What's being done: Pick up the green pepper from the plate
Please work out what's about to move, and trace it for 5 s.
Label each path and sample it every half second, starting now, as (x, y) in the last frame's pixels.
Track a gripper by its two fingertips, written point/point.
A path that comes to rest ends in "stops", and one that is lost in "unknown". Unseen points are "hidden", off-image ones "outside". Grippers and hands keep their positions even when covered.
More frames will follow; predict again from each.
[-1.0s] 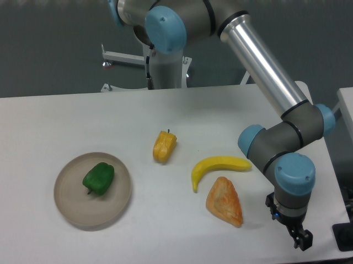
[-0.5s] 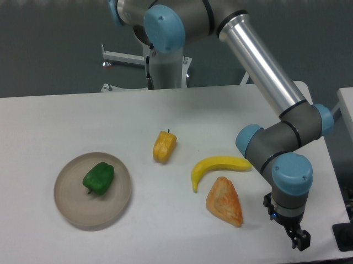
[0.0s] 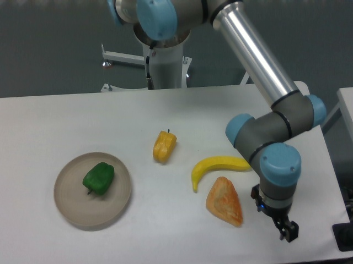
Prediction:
green bell pepper: (99, 178) (99, 178) (99, 178) (99, 178) (99, 178) (99, 178) (99, 178) (99, 178) (98, 178) (96, 178) (122, 172)
gripper: (284, 240)/(263, 213) (245, 210)/(222, 186) (188, 181)/(162, 164) (147, 174)/(121, 161) (123, 171)/(96, 159) (118, 176)/(91, 165) (115, 179)/(88, 167) (113, 180)/(86, 168) (110, 181)/(87, 171) (103, 179)/(92, 174) (125, 174)/(114, 167)

